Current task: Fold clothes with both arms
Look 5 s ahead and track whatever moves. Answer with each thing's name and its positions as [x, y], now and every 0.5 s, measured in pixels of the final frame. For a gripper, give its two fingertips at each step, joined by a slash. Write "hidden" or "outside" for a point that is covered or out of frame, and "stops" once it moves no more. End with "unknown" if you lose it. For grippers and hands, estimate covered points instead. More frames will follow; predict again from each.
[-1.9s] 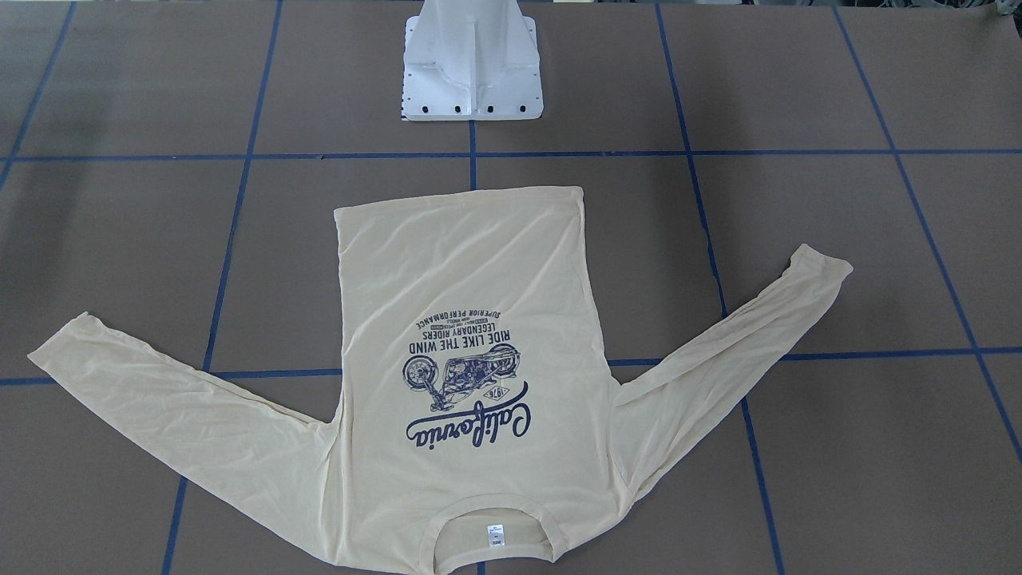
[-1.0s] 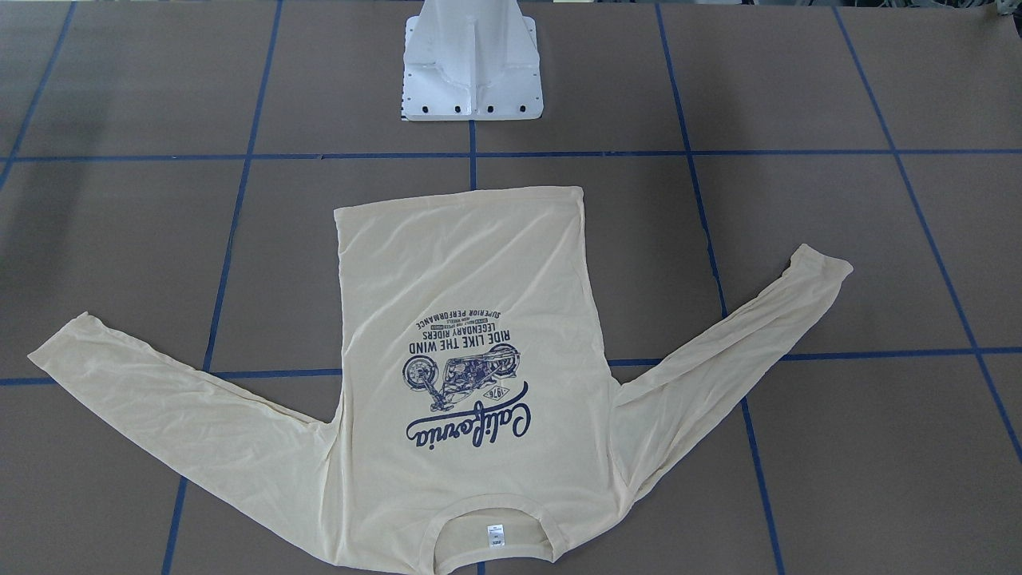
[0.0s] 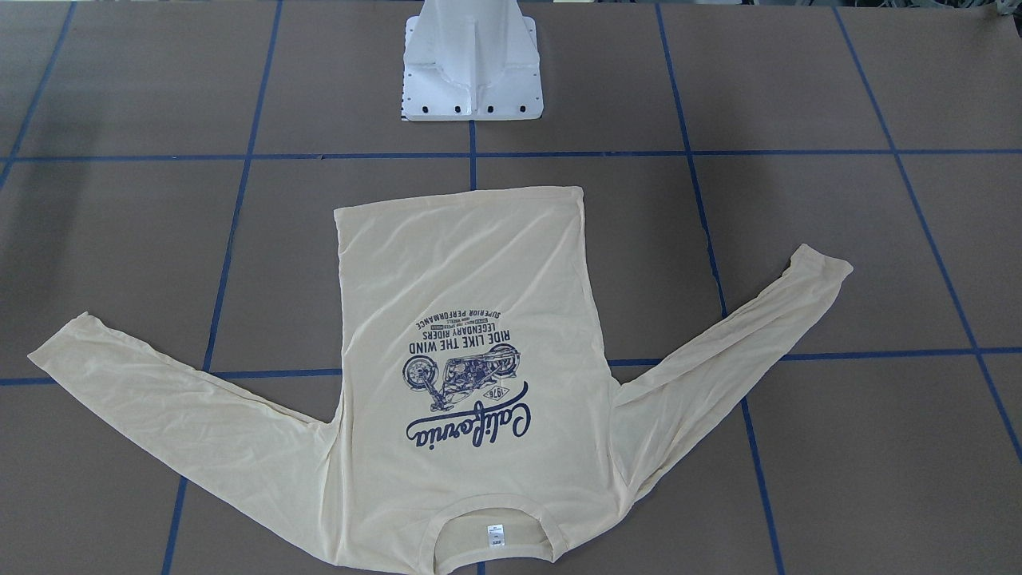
robot's right gripper: outside outside outside [35, 346]/outside [54, 357]/[1, 371] [61, 353]/[18, 364] [63, 354]/[24, 363] [59, 353]/[26, 361] [50, 356]/[37, 359] [57, 363]/[57, 363] [95, 395]/[95, 395]

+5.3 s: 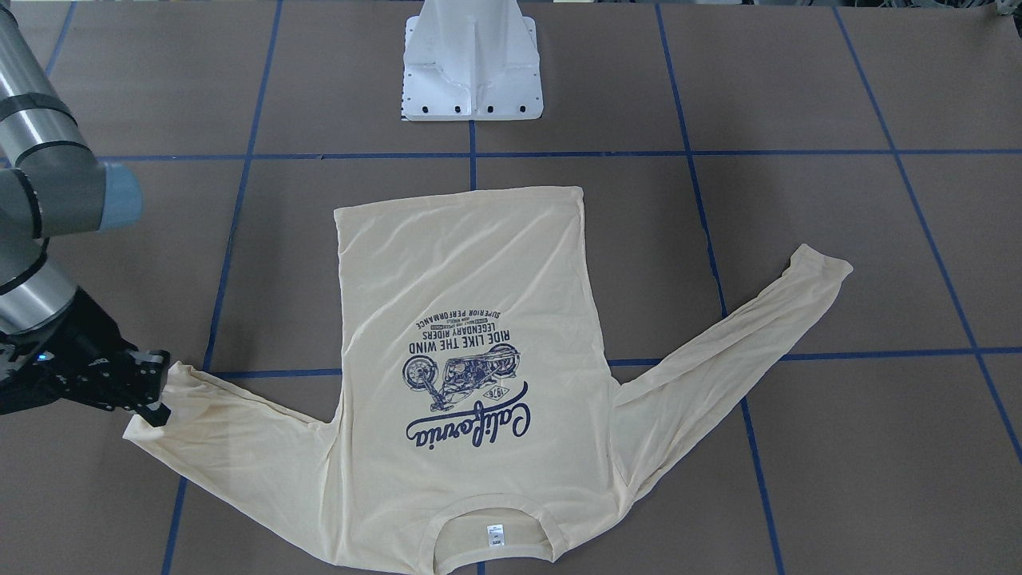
cream long-sleeve shirt: [470, 396] [475, 396] [488, 391] [501, 386] stops
robot's left gripper: outside outside outside outside outside outside outside outside/[1012, 214] [1006, 237]/[940, 220] [950, 264]/[892, 250] [896, 288]/[851, 276]
robot's right gripper: [161, 419]/[161, 419] [347, 421]/[346, 421] [524, 427]/[523, 427] [642, 407]/[641, 407] [661, 388]/[658, 389] [675, 392]/[613, 397] [625, 385]/[549, 386] [476, 361]/[400, 369] [251, 292]/[171, 310] [64, 235]/outside [8, 223]/outside

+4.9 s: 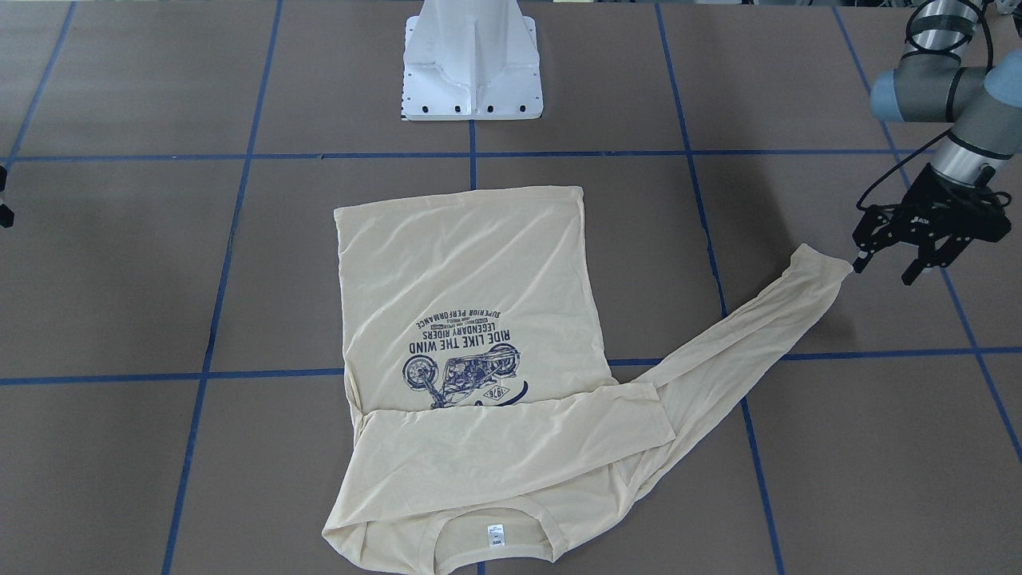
cream long-sleeve shirt: [505, 385] [505, 385] [505, 385] [505, 385] [505, 385] [505, 385] [502, 386] [495, 388] [484, 388] stops
robot's left gripper: [902, 286]/[854, 274] [872, 289]/[837, 278] [859, 287]/[831, 278] [852, 286]/[836, 281] [840, 279]/[839, 278] [816, 277]/[816, 277] [758, 332]/[757, 332] [662, 355]/[661, 355] [518, 395]/[517, 395] [409, 408]/[408, 408] [372, 432]/[371, 432]

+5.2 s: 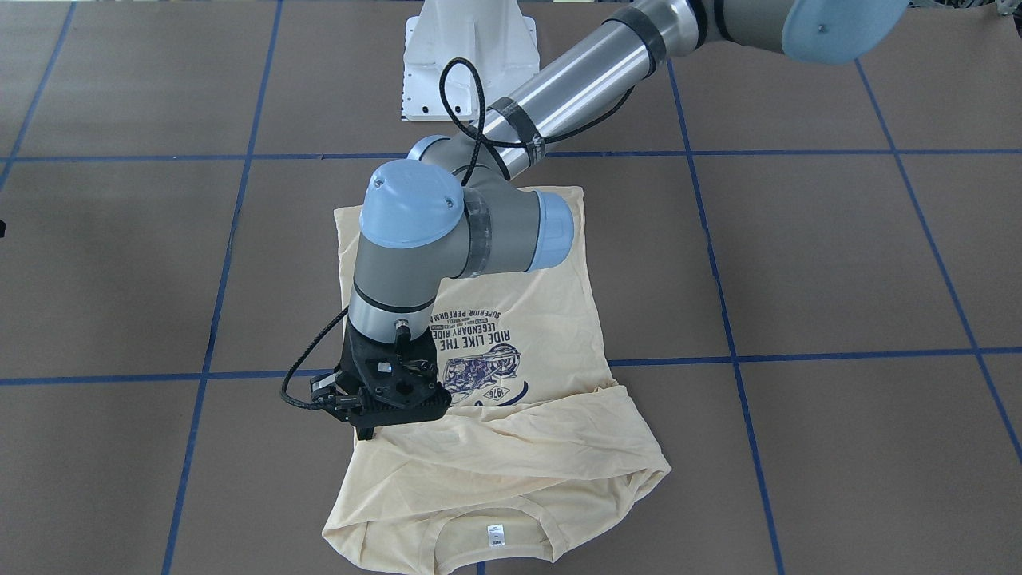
robot's left gripper: [361, 432]/[360, 432] [378, 421]/[326, 426] [389, 375]/[314, 372] [498, 294]/[434, 282] [567, 208]/[513, 192] [592, 190]/[543, 180] [586, 187]/[542, 182] [581, 190]/[546, 187] [577, 193]/[551, 190] [579, 196]/[555, 194] [582, 197]/[560, 195]
robot's right gripper: [2, 233]/outside [3, 233]/outside [22, 233]/outside [145, 226]/[74, 240] [279, 195]/[218, 201] [324, 178]/[267, 183] stops

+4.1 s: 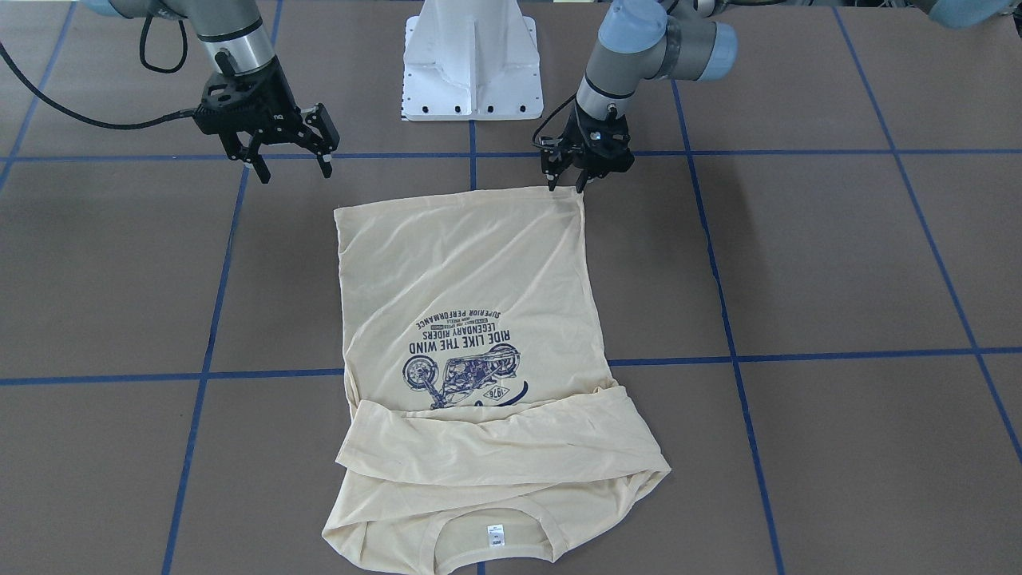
robot's right gripper: [327, 177]/[271, 182] [328, 177]/[271, 182] [328, 177]/[271, 182] [328, 177]/[271, 182] [328, 177]/[272, 182] [329, 177]/[272, 182] [339, 184]/[283, 190] [348, 202]/[302, 208] [348, 211]/[321, 214] [353, 217]/[329, 220] [355, 222]/[330, 224]

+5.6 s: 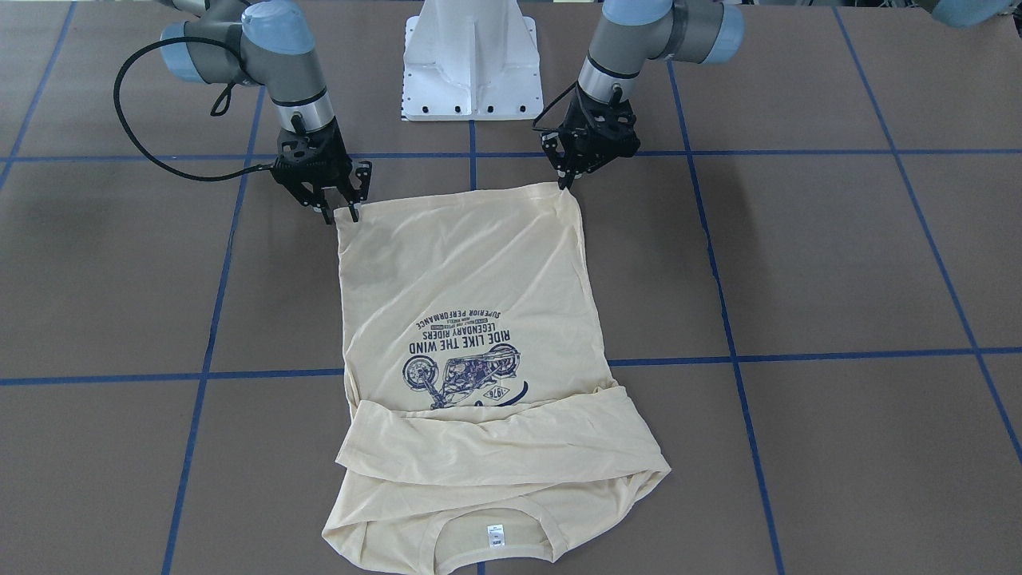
cream long-sleeve shirt: [477, 387] [477, 384] [472, 365] [464, 337] [461, 310] [464, 286] [467, 261] [467, 261] [466, 269] stops
robot's left gripper: [563, 190]/[562, 189] [563, 189]/[562, 189] [562, 185]/[561, 184] [566, 151]/[564, 150] [566, 32]/[565, 32] [569, 38]/[568, 38] [562, 105]/[561, 105] [573, 143]/[571, 142] [574, 203]/[573, 203] [582, 269]/[581, 269] [594, 300]/[593, 300]
robot's right gripper: [356, 220]/[331, 222] [350, 219]/[341, 220] [345, 211]/[342, 211] [331, 157]/[328, 157] [335, 50]/[333, 51] [326, 63]/[324, 64] [328, 147]/[326, 148] [323, 207]/[321, 207] [343, 263]/[340, 263] [340, 303]/[337, 302] [328, 320]/[325, 320]

